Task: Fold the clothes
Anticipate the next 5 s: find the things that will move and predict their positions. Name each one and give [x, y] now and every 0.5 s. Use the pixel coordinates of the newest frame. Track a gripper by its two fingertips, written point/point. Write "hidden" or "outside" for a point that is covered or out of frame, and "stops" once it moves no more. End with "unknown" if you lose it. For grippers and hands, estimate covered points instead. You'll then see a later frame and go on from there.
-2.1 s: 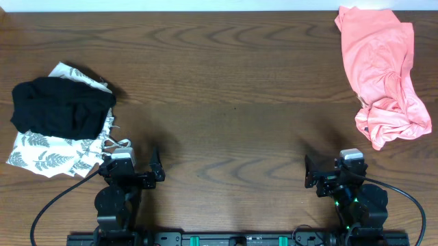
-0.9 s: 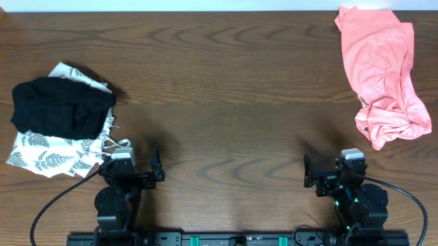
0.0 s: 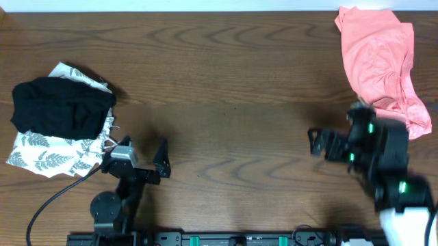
pink garment: [383, 77] [383, 77] [383, 77] [383, 77] [377, 74] [362, 66] [337, 81] [389, 96] [332, 85] [290, 81] [287, 82]
robot's left gripper: [131, 136]/[165, 140] [139, 131]/[172, 133] [139, 118]/[172, 117] [140, 123]/[172, 122] [140, 124]/[172, 123] [140, 122]/[172, 121] [140, 122]/[172, 121] [140, 121]/[172, 121] [139, 119]/[172, 119] [139, 117]/[171, 113] [142, 119]/[172, 111]
robot's right gripper: [310, 129]/[344, 134] [342, 100]/[374, 118] [383, 120]/[403, 146] [389, 119]/[404, 139] [397, 130]/[397, 130] [382, 53]/[382, 53] [394, 25]/[394, 25] outside outside [261, 15]/[264, 14] [289, 47]/[316, 48]

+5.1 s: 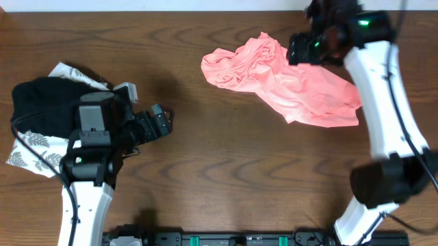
pink garment: [286, 82] [286, 82] [286, 82] [286, 82] [286, 82] [286, 82] [286, 82] [289, 85] [289, 87] [291, 94] [296, 112]
robot's left gripper: [144, 121]/[173, 112] [146, 126]/[174, 116] [146, 126]/[174, 116] [146, 127]/[174, 117] [146, 127]/[174, 117] [146, 127]/[174, 117] [146, 128]/[175, 117] [147, 128]/[176, 118] [165, 122]/[195, 118] [170, 123]/[199, 118] [171, 115]/[200, 110]
robot's right gripper: [288, 58]/[314, 59] [276, 98]/[296, 96] [281, 108]/[289, 107] [303, 72]/[303, 72] [281, 89]/[299, 86] [279, 110]/[285, 109] [293, 103]/[293, 103] [332, 58]/[332, 58] [341, 60]/[341, 60] [370, 93]/[370, 93] [340, 108]/[369, 101]

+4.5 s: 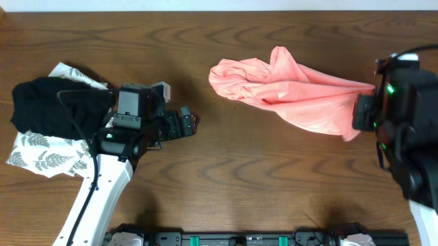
pink garment: [291, 93] [296, 111] [301, 129] [301, 129] [300, 129] [296, 120] [290, 107] [293, 113] [294, 115] [293, 118] [287, 122]
robot's left gripper: [170, 123]/[199, 118] [171, 115]/[200, 111] [199, 109]/[227, 111] [199, 116]/[227, 118] [198, 122]/[226, 123] [198, 122]/[226, 123] [197, 114]/[226, 117] [214, 101]/[243, 108] [246, 92]/[271, 101] [237, 114]/[263, 121] [220, 129]/[248, 134]
robot's right gripper: [373, 92]/[373, 92] [341, 110]/[369, 102] [319, 89]/[344, 91] [290, 62]/[310, 66] [293, 70]/[295, 70] [295, 32]/[295, 32] [295, 46]/[295, 46] [302, 58]/[302, 58] [299, 66]/[299, 66] [293, 70]/[318, 62] [329, 84]/[353, 87]

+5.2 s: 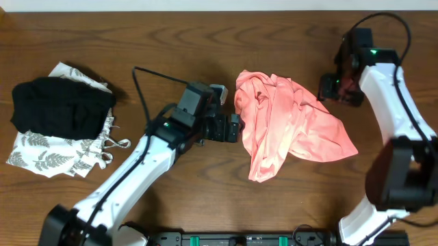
pink garment: [287, 122] [287, 122] [289, 122] [327, 108] [365, 94] [382, 99] [339, 60] [345, 76] [345, 90] [334, 100] [323, 111]
robot's left gripper: [215, 120]/[244, 126] [214, 118]/[243, 123] [214, 119]/[243, 122] [214, 118]/[244, 120] [215, 118]/[244, 120] [215, 118]/[244, 120] [216, 117]/[245, 120] [224, 105]/[252, 110] [223, 96]/[251, 100] [214, 96]/[242, 98] [213, 99]/[242, 101]
robot's right gripper: [317, 98]/[337, 102] [310, 117]/[330, 120] [320, 117]/[337, 120] [331, 122]/[331, 122] outside [426, 23]/[426, 23] outside outside [377, 3]/[377, 3] [357, 58]/[369, 62] [325, 87]/[344, 89]

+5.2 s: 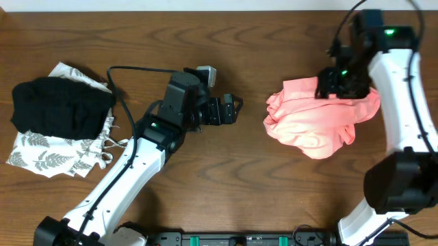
pink garment: [318, 115] [318, 115] [318, 115] [316, 111] [313, 105] [311, 100] [295, 94] [284, 90] stops
robot's left gripper: [212, 101]/[241, 102] [211, 106]/[240, 107] [211, 106]/[239, 107] [210, 107]/[239, 108] stops
robot's right gripper: [314, 98]/[336, 98] [308, 109]/[310, 110] [274, 53]/[274, 53] [299, 83]/[321, 80] [310, 100]/[316, 99] [310, 52]/[310, 52] [268, 60]/[282, 54] [297, 84]/[316, 81] [298, 94]/[316, 93] [303, 85]/[303, 85] [297, 89]/[314, 89]

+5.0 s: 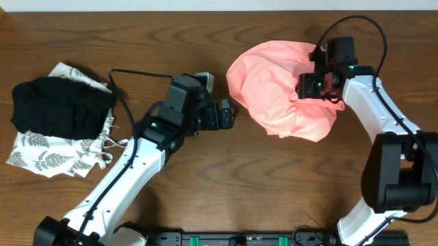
pink garment: [284, 90] [287, 93] [288, 95] stops
robot's right gripper: [297, 89]/[314, 89] [305, 88]/[305, 88] [327, 64]/[327, 64] [312, 77]/[312, 77] [292, 94]/[311, 88] [287, 120]/[305, 119] [283, 112]/[300, 115] [295, 103]/[311, 108] [283, 106]/[298, 110] [292, 96]/[292, 96] [337, 87]/[337, 87]

